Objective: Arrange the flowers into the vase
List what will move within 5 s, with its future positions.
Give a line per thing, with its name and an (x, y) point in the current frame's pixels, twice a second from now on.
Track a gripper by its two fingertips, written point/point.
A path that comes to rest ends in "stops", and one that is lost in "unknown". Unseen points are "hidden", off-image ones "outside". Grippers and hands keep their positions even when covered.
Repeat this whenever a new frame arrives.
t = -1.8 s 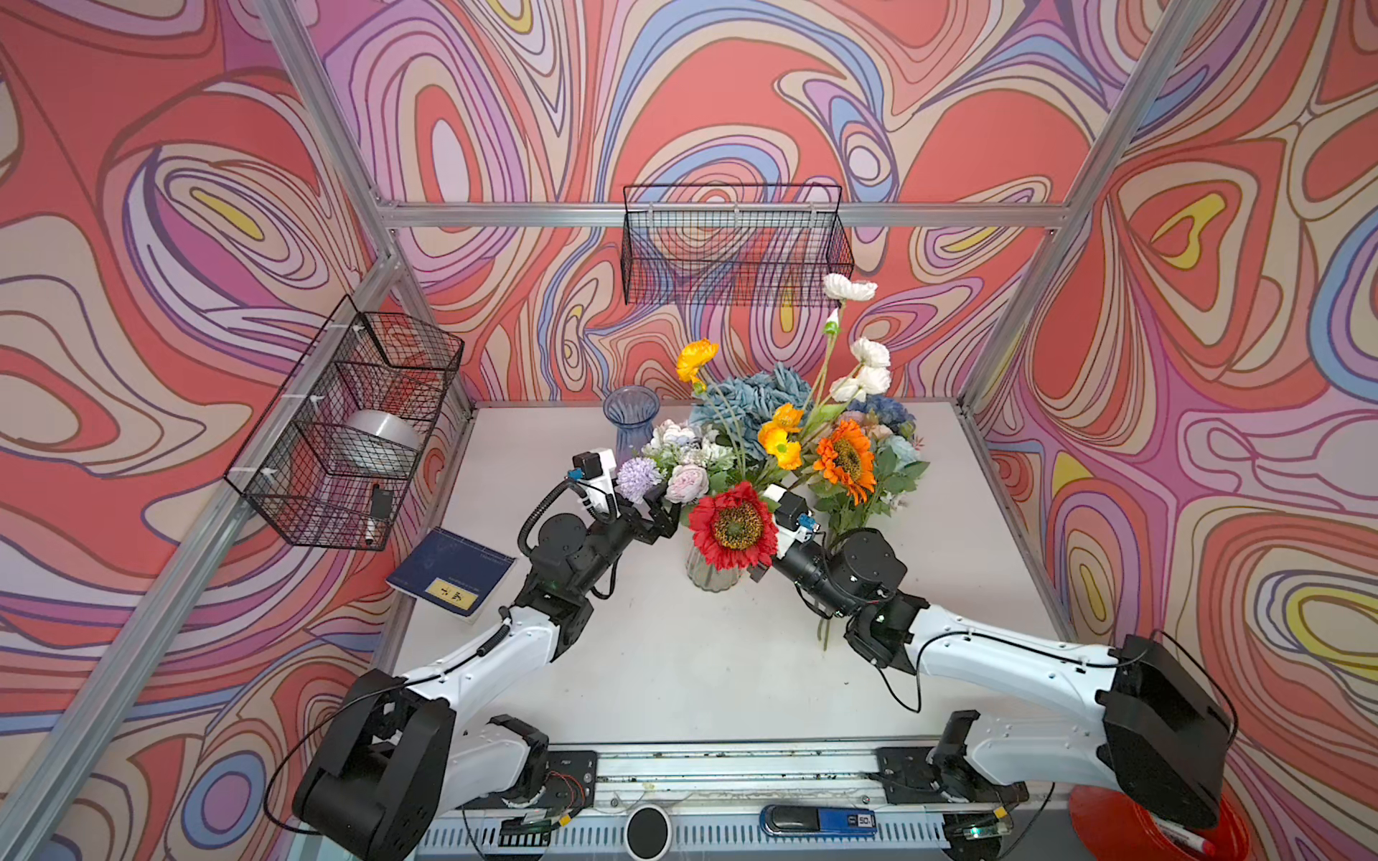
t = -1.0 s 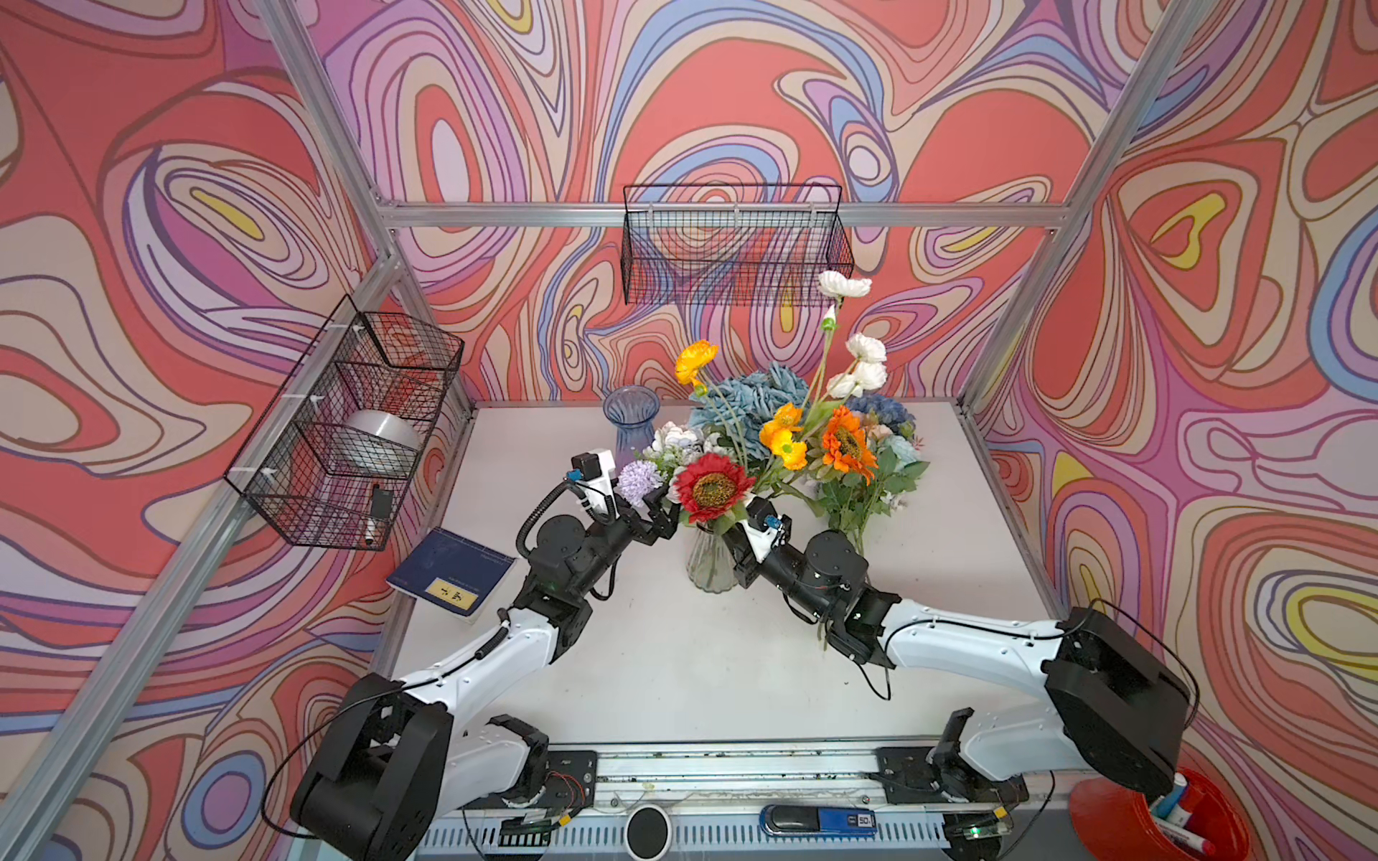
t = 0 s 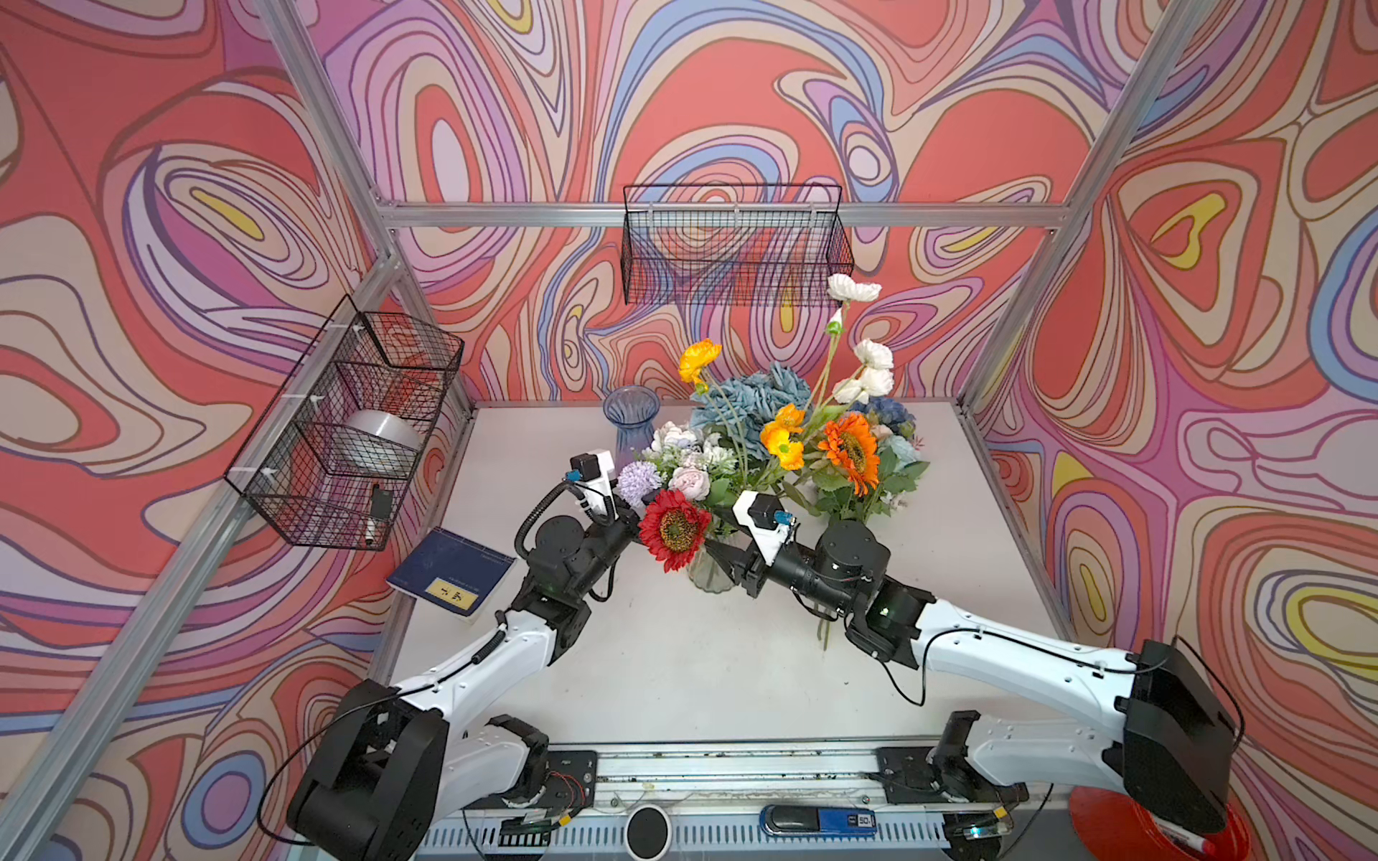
red sunflower stem: (680, 536) (679, 518) (685, 522) (697, 532) (702, 536) (702, 534) (706, 533) (704, 529) (694, 524) (685, 518) (624, 473)
clear glass vase: (713, 551) (713, 551) (713, 551) (713, 551) (713, 551) (713, 551) (710, 551) (701, 549) (681, 544) (661, 539) (598, 496)
multicoloured bouquet: (760, 433) (760, 433) (762, 435) (762, 435) (762, 435) (762, 433) (758, 433) (746, 427) (722, 413) (698, 399) (610, 356)
robot's left gripper: (644, 473)/(683, 481) (644, 477)/(682, 482) (635, 490)/(678, 501) (634, 530)/(679, 541) (666, 532)/(712, 548) (687, 513)/(731, 535) (702, 508)/(743, 531) (703, 504)/(735, 522) (701, 503)/(733, 521) (659, 498)/(696, 512) (568, 468)/(610, 468)
robot's right gripper: (696, 538)/(713, 512) (684, 524)/(693, 511) (710, 512)/(712, 510) (714, 524)/(730, 512) (745, 545)/(776, 528) (767, 521)/(801, 513) (727, 519)/(753, 503) (721, 519)/(743, 503) (719, 519)/(741, 503) (728, 521)/(753, 504) (732, 522)/(758, 506)

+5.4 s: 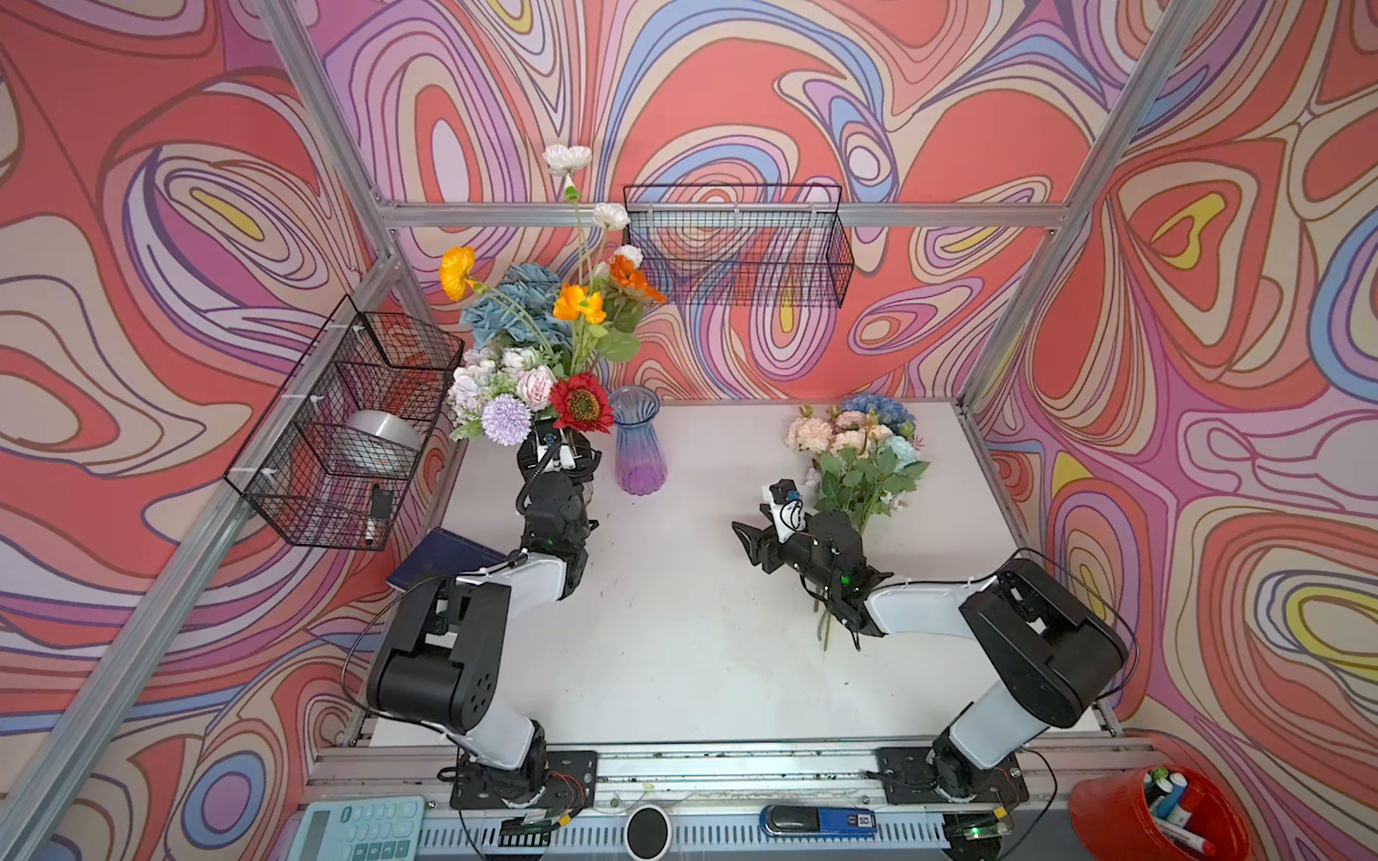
clear glass vase: (562, 448) (566, 454) (571, 460) (576, 471) stops
multicoloured bouquet: (553, 316) (560, 338) (566, 341) (572, 350) stops
blue-purple glass vase: (635, 441) (635, 441) (635, 441) (635, 441) (635, 441) (635, 441) (644, 446) (687, 484) (710, 505) stops
robot's left gripper: (532, 428)/(572, 421) (540, 431)/(575, 423) (546, 427)/(581, 419) (544, 437)/(595, 427) (546, 475)/(595, 461) (544, 501)/(590, 483) (554, 507)/(600, 492) (589, 516)/(636, 507) (590, 520)/(635, 504) (594, 509)/(639, 490) (600, 533)/(651, 511)
robot's right gripper: (733, 524)/(759, 508) (727, 512)/(753, 495) (686, 486)/(712, 467) (647, 460)/(672, 437) (625, 445)/(649, 423) (616, 429)/(641, 407) (623, 430)/(645, 411) (673, 476)/(696, 455) (699, 520)/(734, 489) (749, 520)/(793, 506) (841, 518)/(882, 532)

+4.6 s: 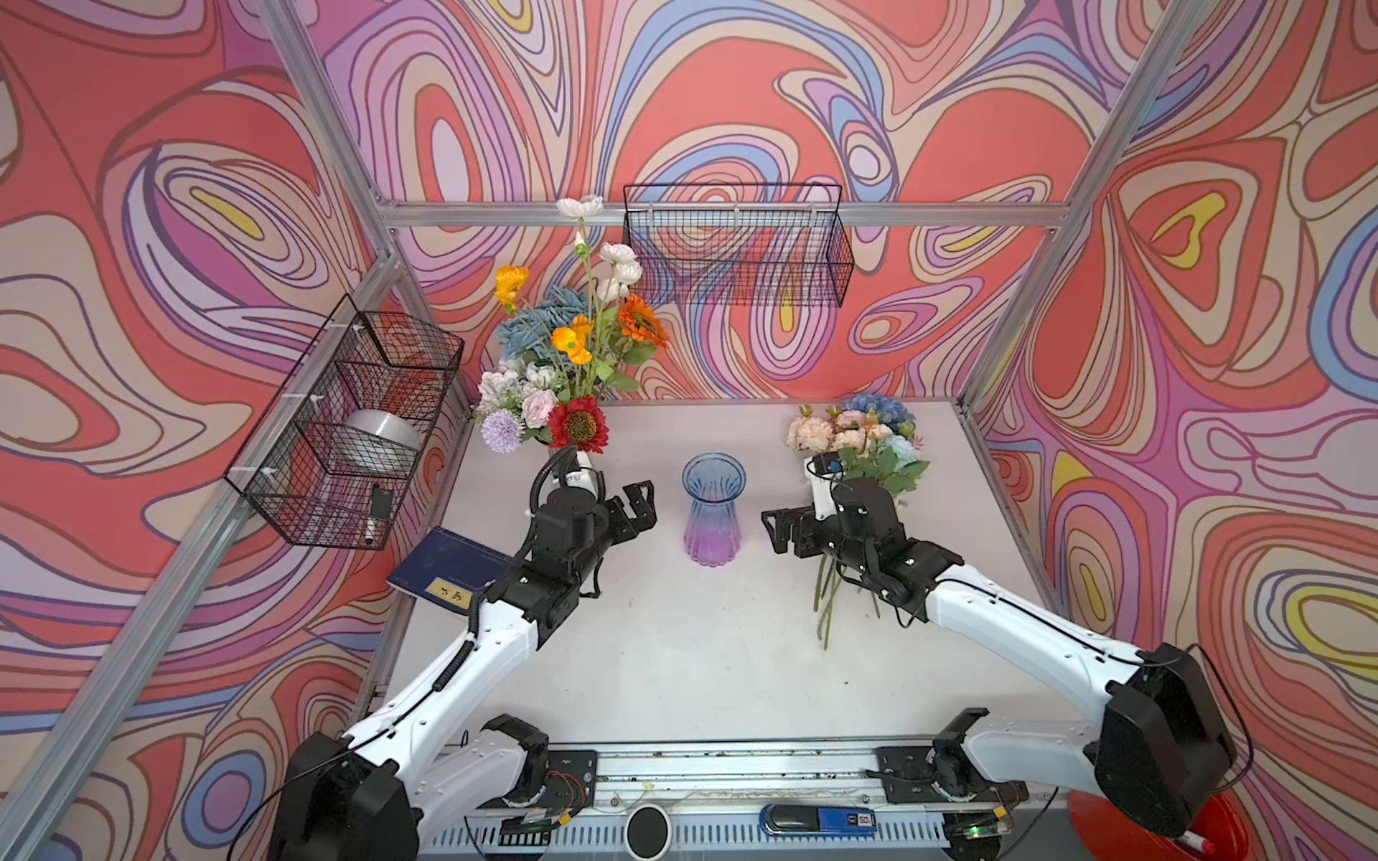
leafy cream rose stem: (846, 508) (846, 508) (846, 508) (853, 503) (860, 510) (861, 512) (862, 512) (867, 505) (880, 461) (889, 380) (855, 267)
robot's left gripper: (603, 502)/(650, 485) (603, 535)/(655, 517) (614, 498)/(665, 485) (615, 494)/(666, 482) (629, 492)/(677, 478) (632, 498)/(678, 483) (628, 503)/(674, 488) (624, 501)/(671, 486) (624, 508)/(670, 495) (627, 508)/(671, 498) (614, 544)/(650, 524)
robot's right gripper: (765, 515)/(812, 508) (850, 522)/(879, 533) (854, 527)/(871, 536) (858, 538)/(860, 539) (867, 547)/(878, 552) (871, 524)/(896, 534) (848, 549)/(862, 555) (846, 548)/(848, 548) (846, 516)/(848, 516) (863, 432)/(865, 432) (785, 367)/(787, 366)

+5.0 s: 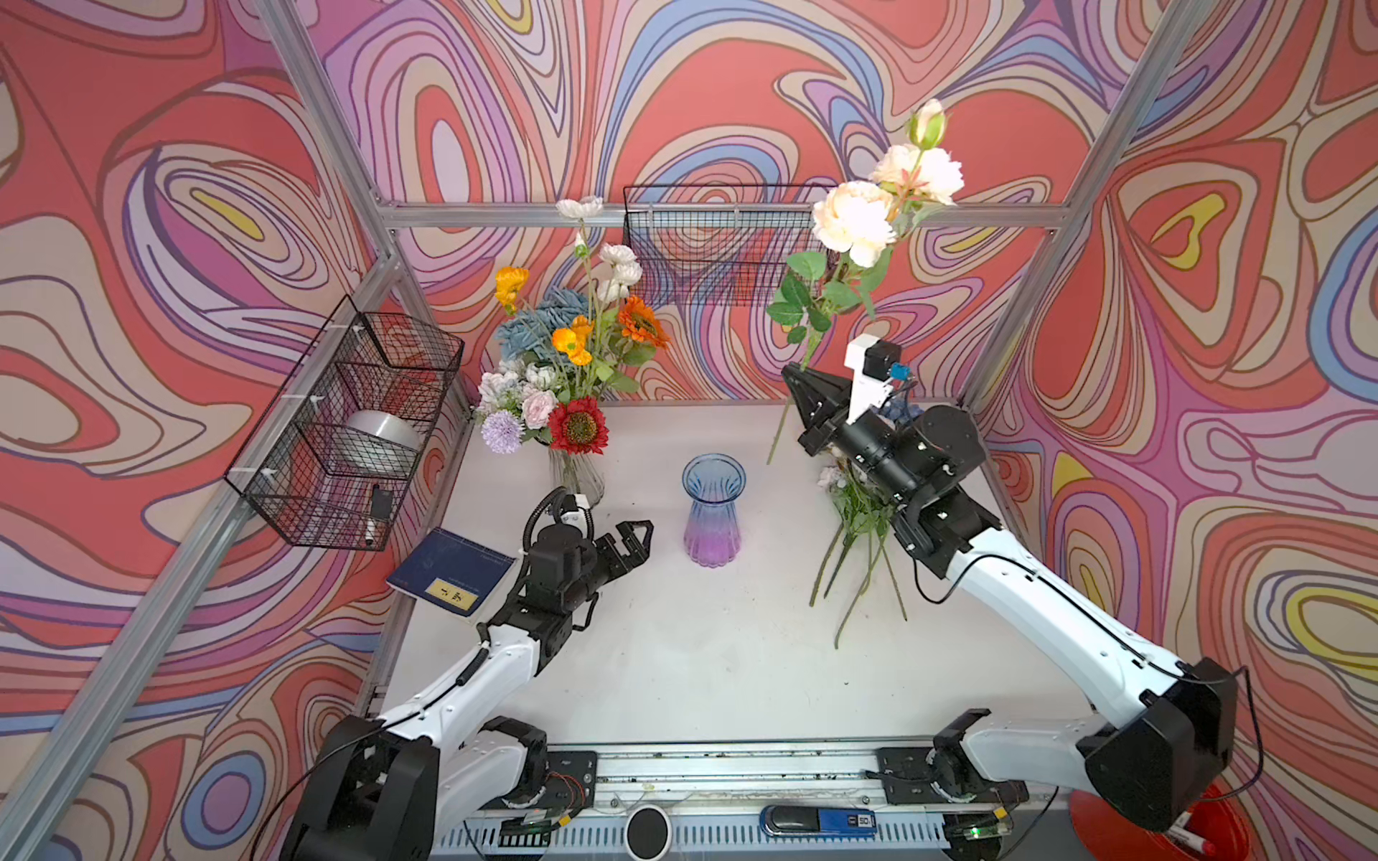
leafy cream rose stem: (855, 267) (751, 295) (704, 387) (700, 393) (707, 406) (705, 409) stops
robot's left gripper: (614, 544)/(650, 524) (614, 530)/(652, 516) (635, 501)/(672, 499) (650, 490)/(689, 491) (650, 490)/(689, 491) (662, 472)/(703, 473) (664, 473)/(703, 473) (656, 482)/(696, 481) stops
robot's right gripper: (785, 367)/(787, 366) (711, 397)/(713, 395) (701, 459)/(702, 457) (701, 461)/(704, 458) (699, 462)/(709, 456) (720, 475)/(743, 461) (815, 483)/(847, 482) (886, 525)/(911, 538) (884, 528)/(894, 535) (883, 523)/(891, 528) (886, 521)/(889, 523)

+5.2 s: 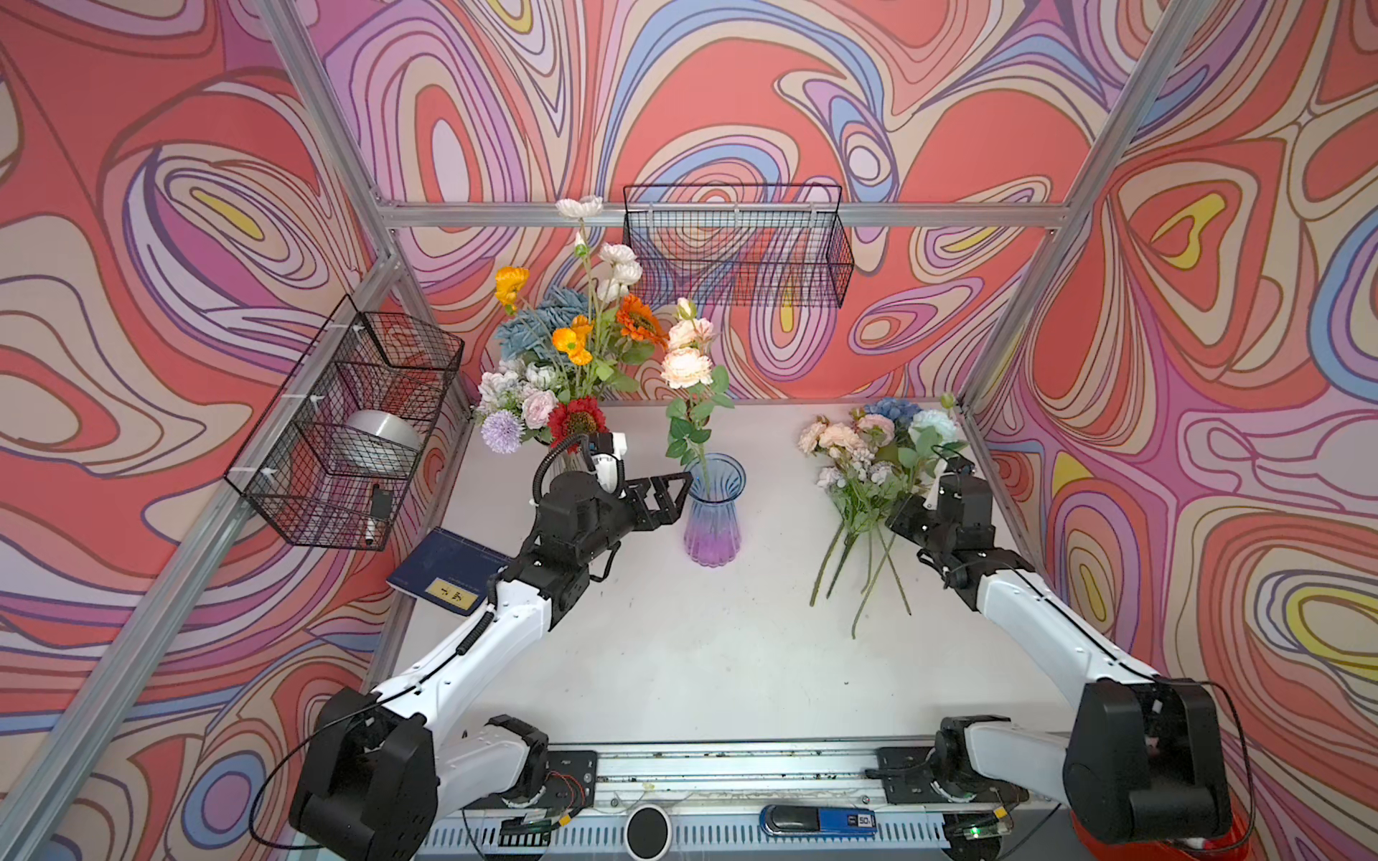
light blue peony stem: (909, 493) (920, 442) (910, 330) (799, 258) (713, 341) (682, 405) (675, 429) (671, 441) (663, 452) stops
robot's left gripper: (651, 481)/(691, 477) (650, 472)/(691, 468) (650, 464)/(691, 461) (620, 489)/(661, 481) (612, 498)/(654, 491) (626, 493)/(665, 492) (633, 492)/(670, 494) (647, 486)/(684, 490) (657, 482)/(694, 485) (656, 476)/(696, 481) (648, 498)/(690, 502)
robot's right gripper: (898, 503)/(900, 504) (896, 474)/(899, 475) (874, 382)/(876, 381) (760, 343)/(763, 340) (698, 393)/(700, 390) (685, 457)/(686, 455) (690, 474)/(691, 472) (690, 481)/(697, 471) (694, 484)/(708, 467) (741, 464)/(765, 450) (837, 507)/(862, 501)

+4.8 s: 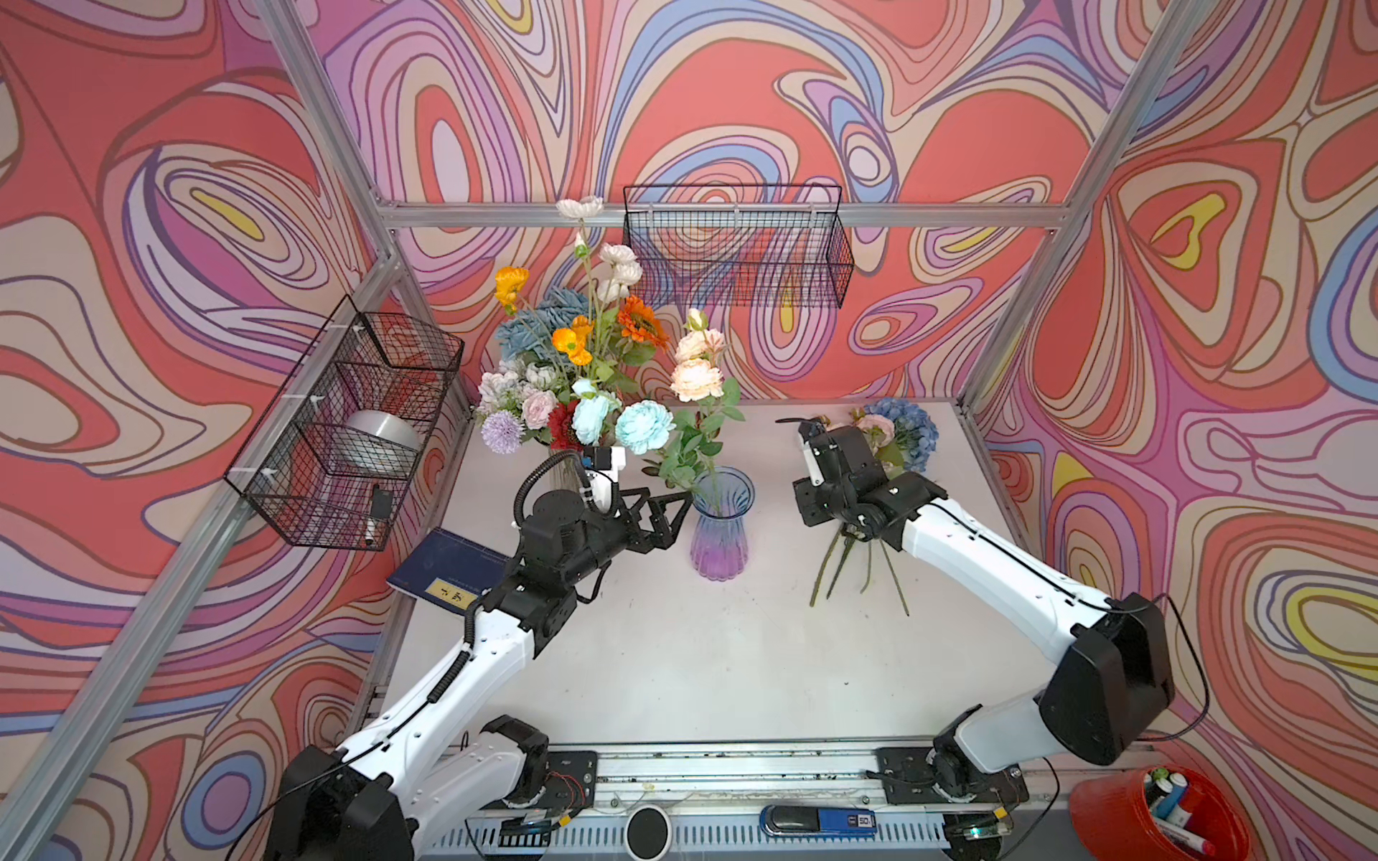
peach peony stem: (853, 491) (853, 491) (853, 491) (853, 491) (853, 491) (855, 476) (848, 510) (851, 514) (858, 507) (863, 450) (846, 383)
blue hydrangea stem: (881, 471) (881, 471) (881, 471) (881, 471) (881, 471) (881, 471) (885, 474) (891, 476) (909, 478) stops
robot's right gripper: (799, 493)/(825, 484) (846, 520)/(868, 513) (858, 517)/(876, 510) (864, 505)/(874, 501) (865, 506)/(867, 505) (865, 491)/(867, 491) (849, 530)/(851, 531) (845, 530)/(852, 533) (848, 528)/(851, 529) (863, 464)/(866, 465) (831, 414)/(834, 414)

